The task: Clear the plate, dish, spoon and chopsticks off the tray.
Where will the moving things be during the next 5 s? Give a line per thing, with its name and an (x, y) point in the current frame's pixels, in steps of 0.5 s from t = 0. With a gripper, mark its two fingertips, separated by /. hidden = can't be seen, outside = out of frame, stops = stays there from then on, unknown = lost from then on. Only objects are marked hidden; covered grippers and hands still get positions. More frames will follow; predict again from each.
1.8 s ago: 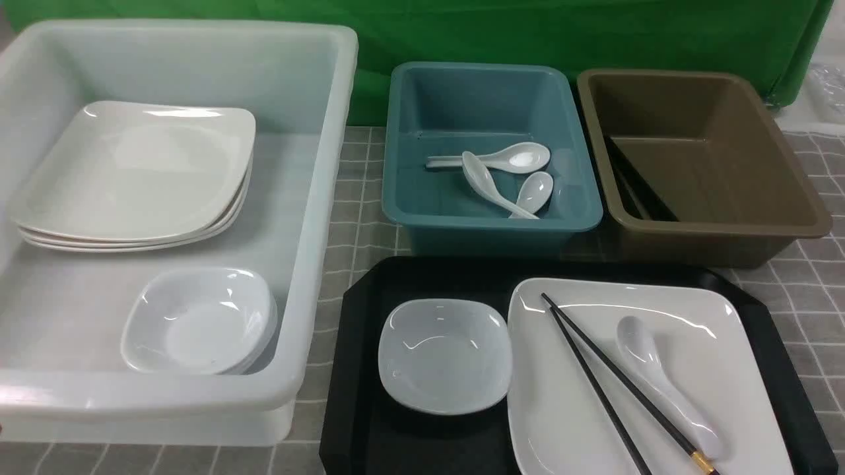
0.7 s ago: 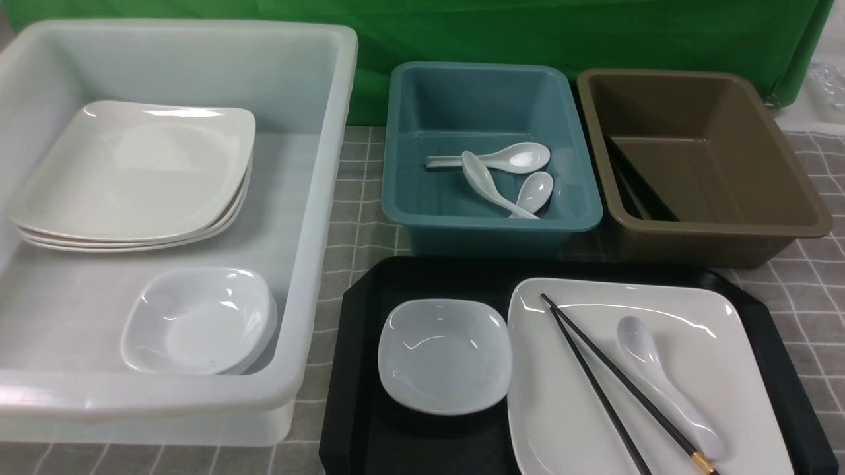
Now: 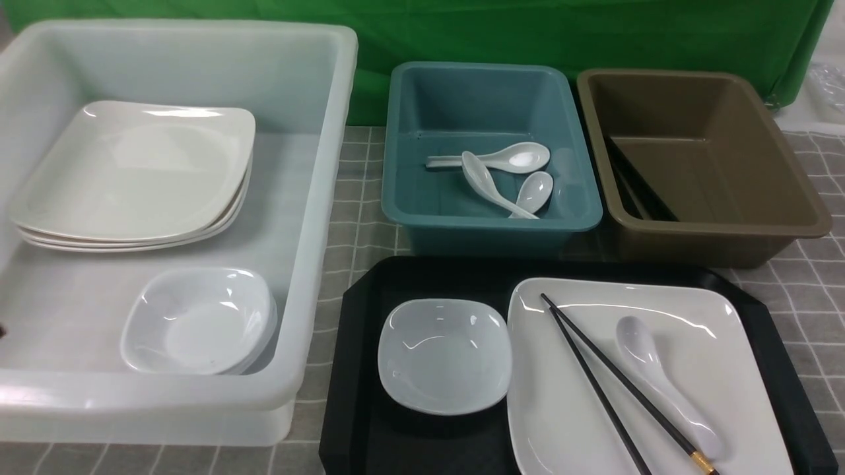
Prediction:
white ceramic spoon: (664, 381) (664, 381) (664, 381) (664, 381) (672, 378) (652, 295) (573, 150) (502, 160) (502, 182) stops
pair of black chopsticks: (621, 392) (621, 392) (621, 392) (621, 392) (621, 392) (621, 392) (621, 392) (621, 392) (621, 392) (621, 392) (643, 333)
robot's left gripper: outside (214, 270)/(214, 270) (249, 262)/(250, 262) (196, 283)/(196, 283) (189, 298)/(190, 298) (189, 300)/(190, 300) (159, 204)/(159, 204) (169, 234)/(170, 234) stops
robot's right gripper: outside outside (798, 385)/(827, 378) (674, 408)/(700, 398) (674, 414)/(708, 404) (689, 413)/(704, 407) (560, 112)/(576, 110) (505, 135)/(540, 131) (649, 398)/(692, 376) (617, 441)/(680, 415) (642, 444)/(665, 431)

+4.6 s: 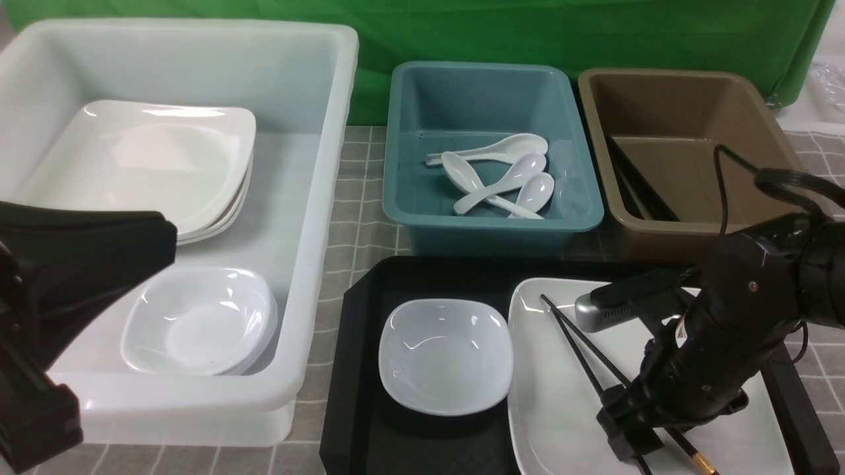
pair of black chopsticks: (621, 392) (649, 319) (678, 246) (685, 198) (679, 167) (673, 136) (671, 124) stops
robot's left gripper: (165, 237)/(165, 237) (164, 237)/(164, 237) (145, 190)/(145, 190) (136, 172)/(137, 173) (138, 174)/(138, 174) (141, 175)/(142, 176) (132, 159)/(132, 159) (120, 149)/(120, 150) (153, 221)/(154, 221) (185, 242)/(185, 242) (185, 242)/(185, 242)
robot's right gripper: (618, 446)/(677, 421) (652, 443)/(660, 438) (699, 332)/(706, 328) (672, 133)/(677, 135) (666, 124)/(672, 132) outside/(714, 12) outside (699, 167)/(713, 162) outside/(640, 465) outside outside/(562, 462)

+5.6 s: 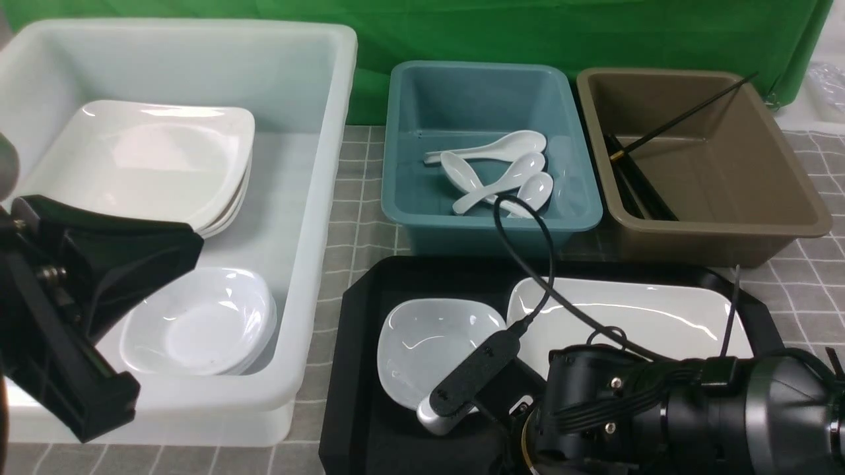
large white square plate: (642, 385) (660, 376) (679, 367) (635, 317) (549, 241) (350, 53) (123, 45) (120, 95) (126, 135) (138, 148) (144, 161)
robot's left gripper: (189, 245)/(189, 246) (191, 246)/(191, 246) (192, 247)/(192, 247) (191, 245)/(192, 245) (145, 231)/(145, 231) outside outside outside outside outside outside
robot's right gripper: outside/(550, 455) outside/(548, 453) (575, 447)/(583, 437) (617, 348)/(624, 340) (549, 340)/(556, 330) (386, 101)/(389, 88) (222, 117)/(220, 106) (151, 152)/(149, 144) (168, 203)/(166, 196) (185, 190)/(183, 176) (183, 206)/(196, 160)

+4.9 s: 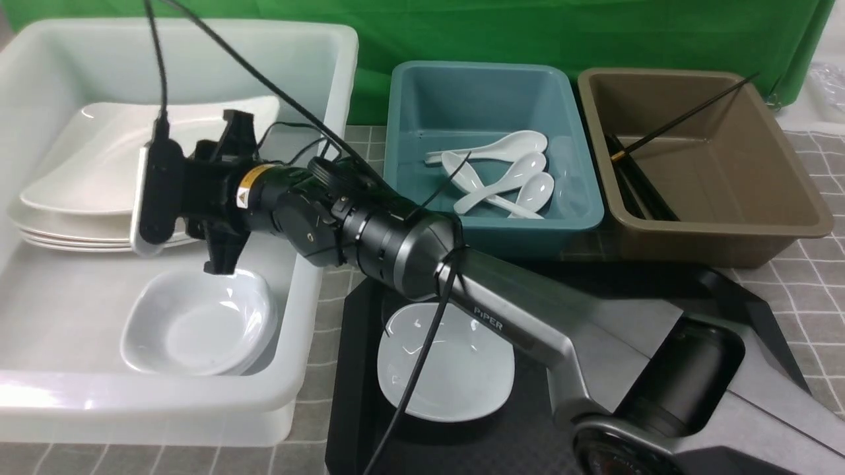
large white square plate: (148, 158) (132, 168) stops
small white dish: (445, 362) (445, 362) (445, 362) (445, 362) (445, 362) (427, 358) (335, 340) (243, 322) (171, 308) (179, 312) (187, 315)
robot's left gripper: outside outside (107, 380)/(108, 380) (407, 397)/(407, 398) (502, 373)/(530, 403) (489, 381)/(507, 400) (471, 256)/(474, 259) (197, 268)/(200, 271) (216, 321)/(227, 329) (213, 231)/(275, 261) (113, 214)/(114, 214)
robot's right gripper: (184, 204)/(190, 164) (203, 157)/(218, 133) (415, 44)/(422, 37) outside outside outside outside (812, 378)/(822, 370) (787, 383)/(797, 372) (786, 384)/(797, 372) (801, 402)/(806, 397)

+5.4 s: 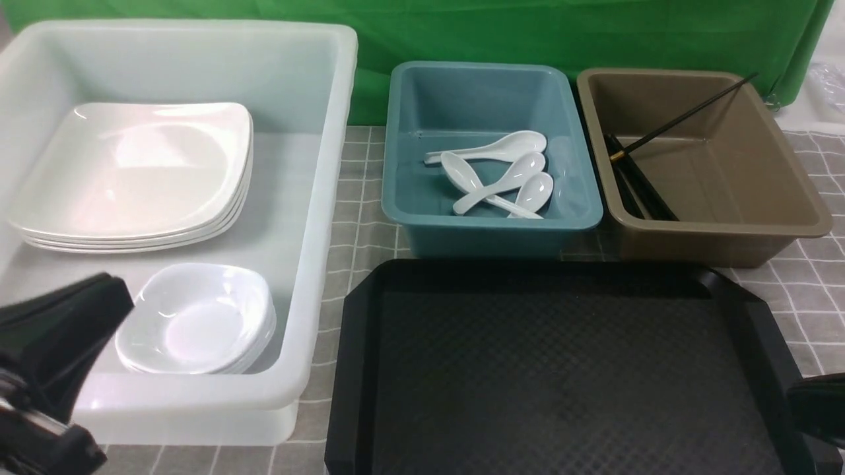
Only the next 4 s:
robot's left gripper: (120, 291)/(121, 291) (153, 374)/(153, 374) (155, 382)/(156, 383) (155, 384)/(156, 384) (151, 377)/(152, 378) outside outside stops
robot's right gripper: (803, 404)/(807, 401) outside outside outside outside outside outside stops

